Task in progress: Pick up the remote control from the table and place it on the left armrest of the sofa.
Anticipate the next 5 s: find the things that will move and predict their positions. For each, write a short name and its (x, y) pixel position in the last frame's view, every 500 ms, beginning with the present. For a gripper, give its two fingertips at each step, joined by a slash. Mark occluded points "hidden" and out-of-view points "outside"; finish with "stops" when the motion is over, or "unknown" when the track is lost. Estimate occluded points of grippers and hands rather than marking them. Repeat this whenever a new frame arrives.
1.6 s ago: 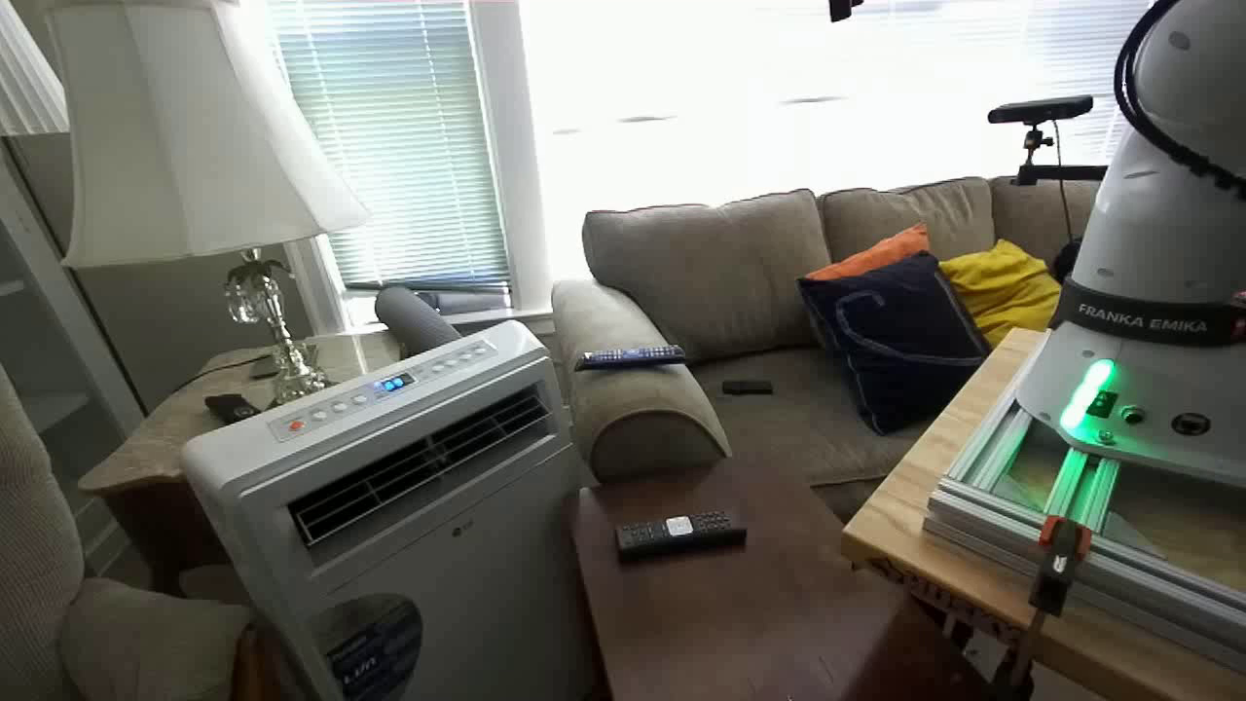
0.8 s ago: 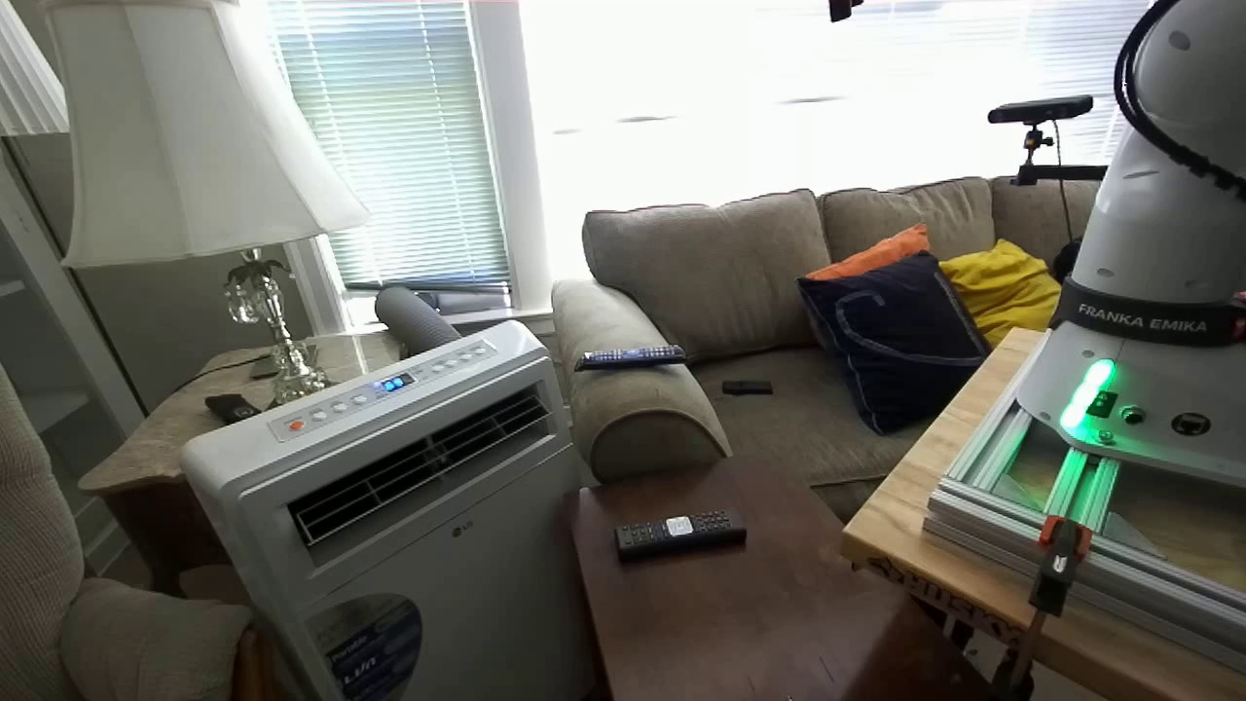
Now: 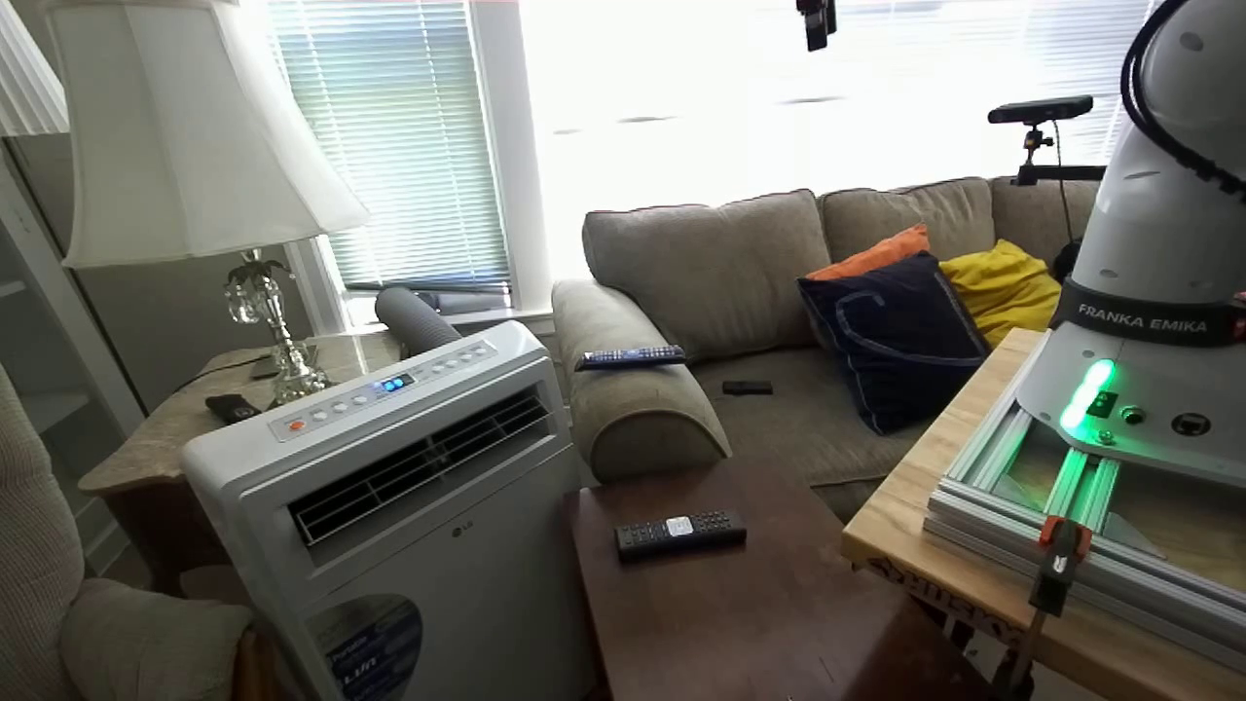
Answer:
gripper: (826, 35)/(816, 50) (752, 135)/(759, 155) (715, 211)/(737, 234) (732, 266)/(760, 292) (734, 269)/(762, 295) (751, 337)/(772, 369) (747, 403)/(772, 440) (724, 435)/(748, 478) (713, 441)/(734, 484) (704, 472)/(721, 517) (692, 492)/(699, 540)

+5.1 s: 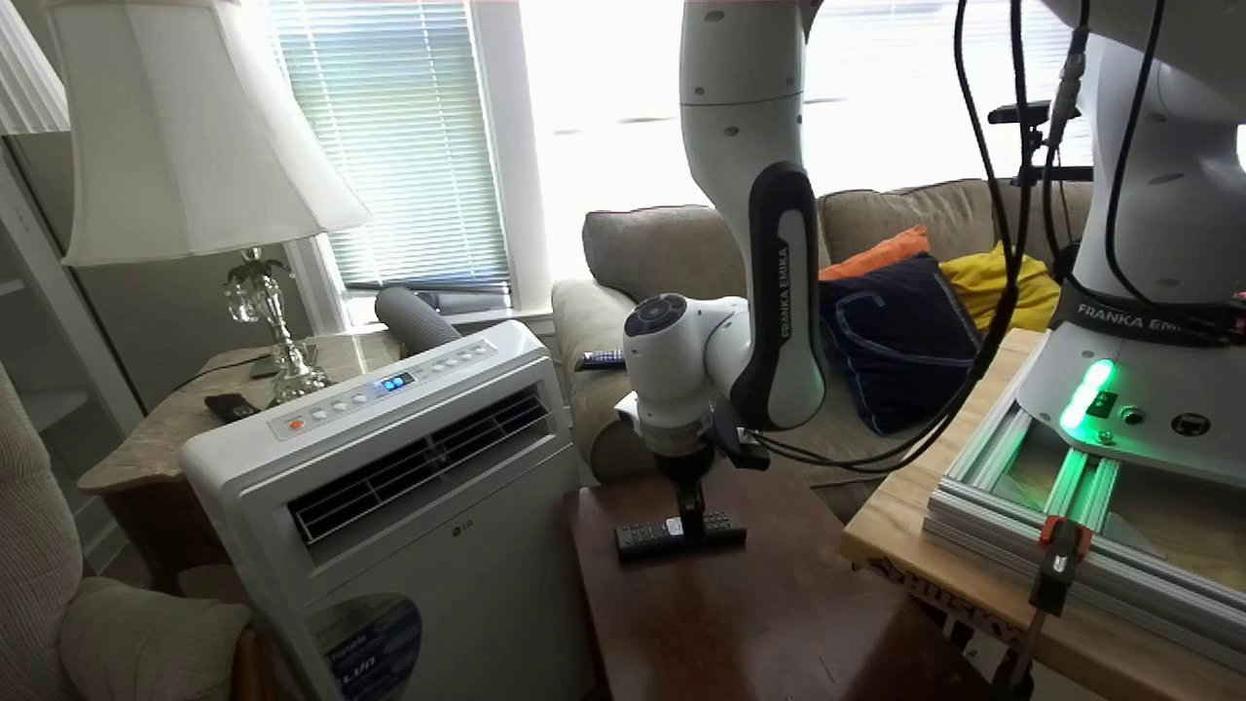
black remote control: (679, 534) (679, 534) (679, 534) (679, 532) (679, 528) (667, 477) (645, 396) (639, 310) (637, 293) (623, 272) (624, 263)
gripper: (691, 494)/(697, 543) (677, 503)/(683, 551) (668, 501)/(680, 547) (675, 513)/(686, 548) (678, 519)/(685, 544) (664, 475)/(670, 500) (646, 392)/(648, 413) (644, 302)/(641, 320) (643, 290)/(639, 308) (630, 264)/(625, 281) (632, 258)/(628, 272)

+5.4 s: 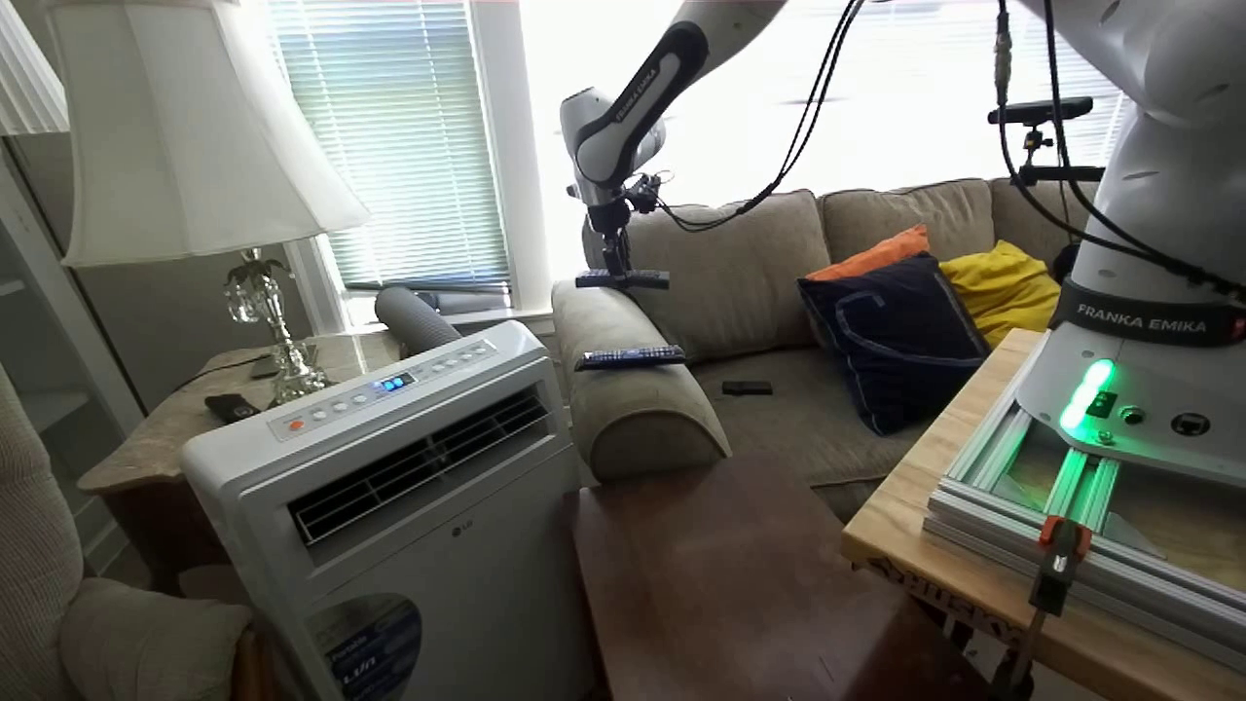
black remote control: (621, 278) (619, 299) (626, 306) (630, 309) (631, 315) (629, 323) (624, 328) stops
gripper: (628, 275)/(625, 287) (623, 296)/(623, 306) (632, 304)/(635, 313) (634, 307)/(637, 315) (634, 313)/(637, 322) (632, 320)/(635, 329) (627, 325)/(630, 334) (625, 328)/(628, 337) (620, 327)/(623, 339) (604, 318)/(604, 337) (584, 256)/(569, 277)

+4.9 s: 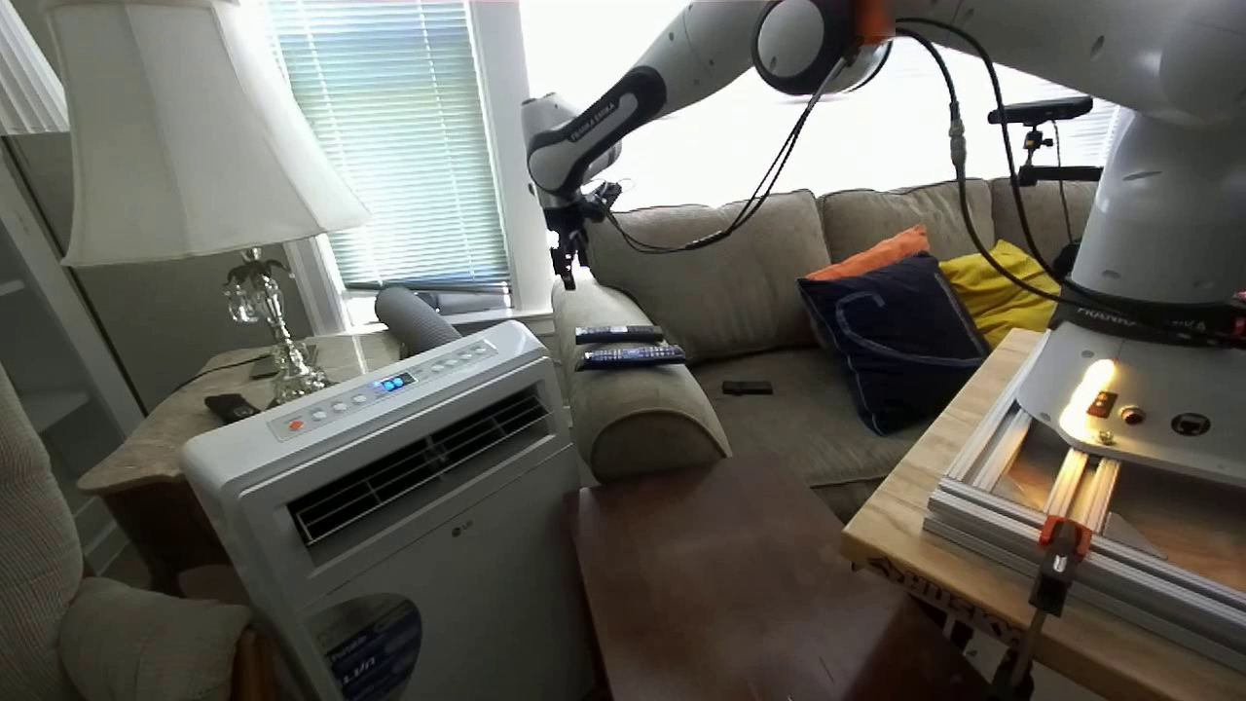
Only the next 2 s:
gripper: (585, 266)/(572, 287) (593, 201)/(565, 220) (640, 179)/(606, 199) (677, 183)/(644, 199) (705, 203)/(672, 217)

